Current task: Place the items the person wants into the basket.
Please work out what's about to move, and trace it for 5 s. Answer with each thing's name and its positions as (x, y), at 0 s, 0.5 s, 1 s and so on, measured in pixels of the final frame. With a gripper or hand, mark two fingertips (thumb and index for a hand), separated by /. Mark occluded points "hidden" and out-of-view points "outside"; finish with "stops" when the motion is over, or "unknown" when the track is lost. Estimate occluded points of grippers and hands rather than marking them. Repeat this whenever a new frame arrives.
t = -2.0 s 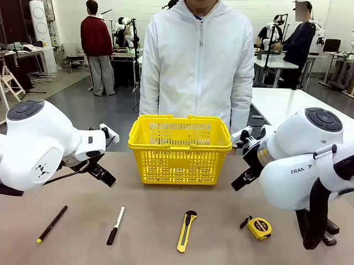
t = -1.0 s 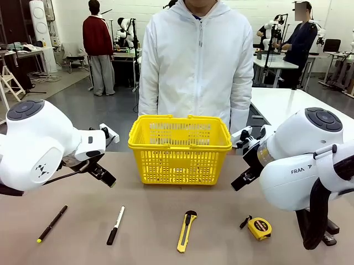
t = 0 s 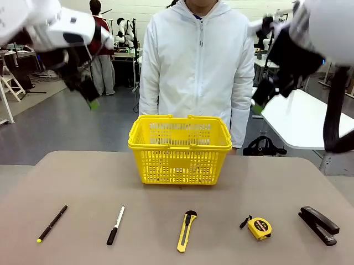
hand on the right: outside outside outside outside outside (242, 140)/(252, 147) (273, 151)/(294, 161) (278, 169)/(303, 184) stops
robot's left gripper: (95, 109)/(76, 92) (94, 101)/(75, 84) (80, 92)/(63, 80) outside outside stops
robot's right gripper: (283, 98)/(257, 111) (284, 82)/(256, 97) (305, 78)/(278, 89) outside outside outside outside outside outside outside/(351, 164) (352, 199)/(324, 197)

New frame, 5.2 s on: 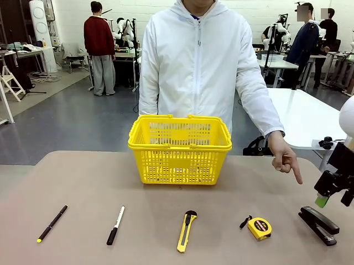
black stapler: (319, 225) (319, 225) (319, 225) (319, 225) (319, 225) (320, 221) (317, 183) (282, 131) (217, 122) (190, 130) (188, 142)
hand on the right: (278, 169)/(301, 184) (277, 170)/(300, 185) (276, 171)/(299, 186) (275, 173)/(298, 187) (275, 173)/(297, 188) (272, 170)/(292, 184) (269, 166)/(286, 179) outside outside outside outside
robot's right gripper: (347, 204)/(321, 204) (346, 203)/(320, 203) (340, 218)/(316, 220) (330, 224)/(313, 227) (326, 227)/(316, 228) (325, 227)/(317, 228) (334, 187)/(325, 190) (284, 117)/(277, 121) (220, 122)/(216, 126) (193, 129)/(190, 133) (192, 145)/(190, 147)

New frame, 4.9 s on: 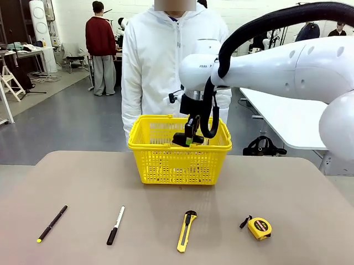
black stapler: (188, 141) (189, 147) (187, 167) stops
robot's right gripper: (192, 141)/(189, 144) (193, 145)/(189, 150) (194, 142)/(188, 149) (194, 138)/(187, 146) (252, 86)/(237, 95) outside/(352, 115) outside outside outside outside outside

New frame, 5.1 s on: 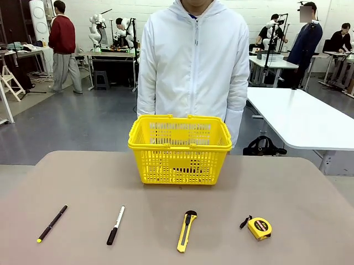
hand on the left: outside outside (150, 118)/(149, 130) (131, 152)/(128, 171) (130, 158)/(127, 177) stops
robot's left gripper: outside outside outside outside outside (27, 105)/(12, 106) (93, 158)/(64, 152) (98, 196)/(66, 189) (114, 207)/(84, 202) (114, 207)/(84, 202) (117, 220)/(87, 214)

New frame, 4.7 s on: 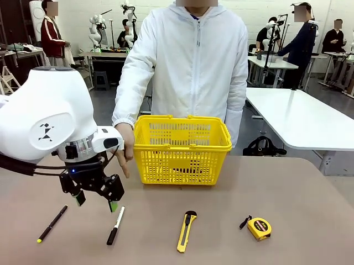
white marker with black cap: (116, 225) (116, 225) (116, 225) (116, 225) (116, 225) (116, 225) (112, 217) (106, 205) (100, 192) (102, 150) (110, 143)
robot's left gripper: (114, 209)/(84, 203) (124, 225)/(94, 220) (128, 234)/(100, 229) (128, 235)/(99, 230) (125, 235)/(103, 232) (122, 235)/(109, 233) (119, 233)/(114, 233) (118, 234)/(113, 233) (102, 199)/(97, 198) (105, 151)/(99, 150) (105, 151)/(100, 150)

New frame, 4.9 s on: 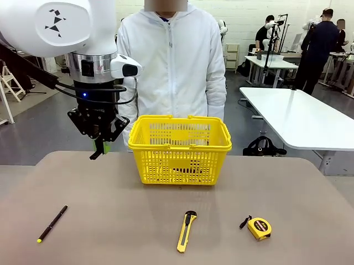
white marker with black cap: (105, 146) (131, 134) (158, 127) (172, 134) (174, 153) (173, 175) stops
robot's left gripper: (106, 151)/(100, 149) (119, 142)/(115, 140) (156, 130)/(153, 127) (172, 140)/(170, 138) (169, 148)/(167, 145) (172, 149)/(164, 140) (172, 149)/(163, 139) (172, 145)/(160, 133) (146, 112)/(126, 100) (91, 152)/(71, 136) (87, 158)/(68, 142)

